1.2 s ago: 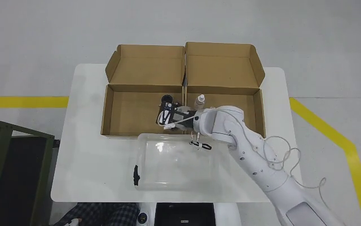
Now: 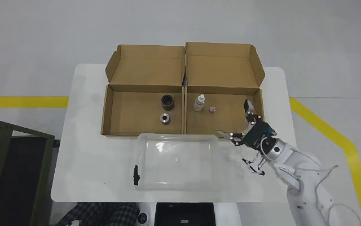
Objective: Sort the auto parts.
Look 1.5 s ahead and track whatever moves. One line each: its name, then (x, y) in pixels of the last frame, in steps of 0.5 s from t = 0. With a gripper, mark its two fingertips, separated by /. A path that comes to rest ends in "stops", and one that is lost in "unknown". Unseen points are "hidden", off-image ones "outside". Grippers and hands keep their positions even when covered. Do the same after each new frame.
robot's right gripper: (215, 134)/(242, 102) (237, 138)/(269, 110) (245, 140)/(277, 115) (245, 140)/(277, 115)

